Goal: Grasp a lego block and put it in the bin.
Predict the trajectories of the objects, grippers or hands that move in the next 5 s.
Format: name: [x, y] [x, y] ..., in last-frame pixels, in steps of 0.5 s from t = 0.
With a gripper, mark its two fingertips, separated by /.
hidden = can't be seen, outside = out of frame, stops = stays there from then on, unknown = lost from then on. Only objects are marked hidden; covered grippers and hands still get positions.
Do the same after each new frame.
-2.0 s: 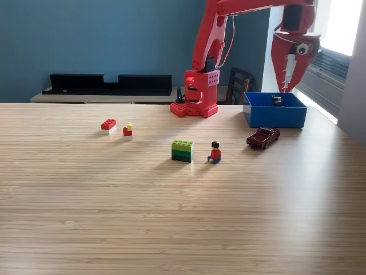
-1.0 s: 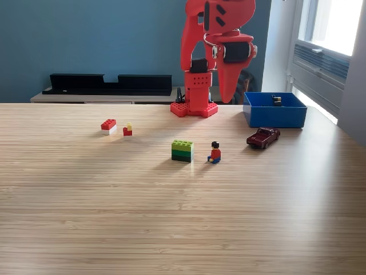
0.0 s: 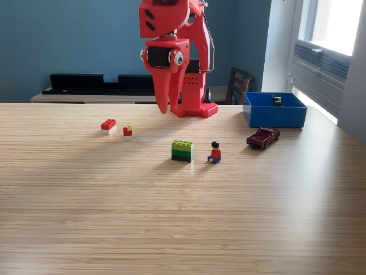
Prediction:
green lego brick stack: [182, 151] [182, 151] [183, 150] [183, 150] [183, 150] [183, 149] [175, 128] [226, 98] [287, 87] [289, 97] hidden
gripper: [173, 111]/[166, 114] [189, 134]/[182, 143] [190, 141]/[185, 149] [186, 148]/[181, 154] [180, 152]/[176, 156] [187, 155]/[186, 159] [181, 145]/[180, 147] [218, 96]/[220, 96] [291, 91]/[296, 92] [283, 90]/[288, 91] [286, 90]/[294, 92]

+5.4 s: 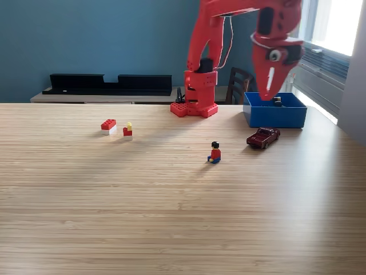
gripper: [265, 101]/[265, 101] [200, 108]/[200, 109] [200, 108]/[200, 109] [179, 105]/[179, 105] [122, 119]/[122, 119] [134, 130]/[124, 134] [144, 133]/[132, 139] [144, 133]/[131, 141] [137, 134]/[124, 142] [135, 136]/[124, 142] [138, 136]/[134, 138]

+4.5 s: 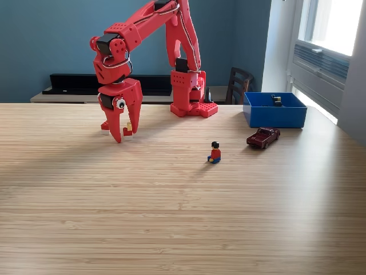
yellow, red and white lego stack: [128, 132] [133, 130] [128, 113] [220, 97] [292, 84] [287, 89] [287, 104] hidden hidden hidden hidden
gripper: [135, 136]/[124, 142] [138, 136]/[134, 138] [130, 121]/[126, 123] [213, 100]/[214, 101] [291, 92]/[296, 93] [281, 91]/[285, 92] [277, 93]/[294, 97] [285, 94]/[287, 95] [231, 100]/[231, 100] [194, 97]/[194, 97] [191, 97]/[191, 97]

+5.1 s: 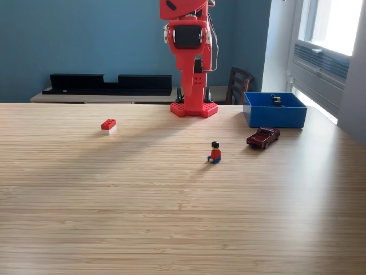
gripper: [188, 97]/[188, 97] [191, 105]/[191, 105] [204, 112]/[206, 113] [202, 117]/[215, 121] [201, 122]/[216, 124] [199, 149]/[212, 157] [207, 153]/[220, 159] [209, 154]/[219, 159] [210, 155]/[217, 159] [212, 156]/[220, 159] [213, 155]/[214, 155]

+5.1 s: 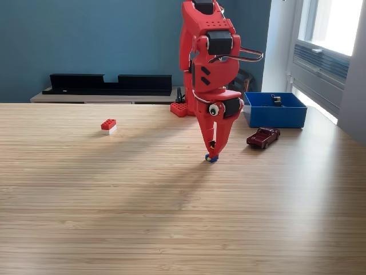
red and blue lego minifigure: [213, 152] [218, 127] [261, 104] [304, 82] [290, 85] [294, 97] [296, 105] stops
gripper: [213, 155]/[214, 155] [219, 131]/[220, 131] [265, 101]/[266, 102] [304, 84]/[306, 84] [291, 86]/[293, 86] [290, 87]/[306, 88] [295, 90]/[295, 90] [214, 106]/[214, 106] [196, 106]/[196, 106] [190, 106]/[190, 106] [225, 104]/[225, 104]

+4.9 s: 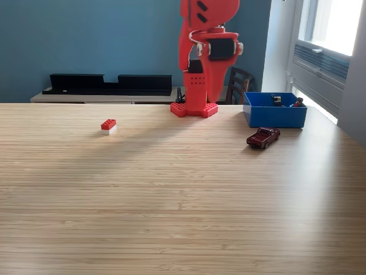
dark red toy car: [263, 138] [263, 138] [263, 138] [263, 138] [266, 132] [274, 118] [283, 104] [300, 89] [294, 88] [278, 95] [275, 97]
gripper: [214, 104]/[214, 104] [254, 108]/[258, 110] [255, 113]/[276, 117] [256, 125]/[279, 128] [256, 136]/[279, 139] [258, 145]/[270, 149] [267, 130]/[277, 134] [299, 91]/[311, 91] [286, 94]/[295, 95] [272, 97]/[283, 100] [290, 93]/[306, 95]

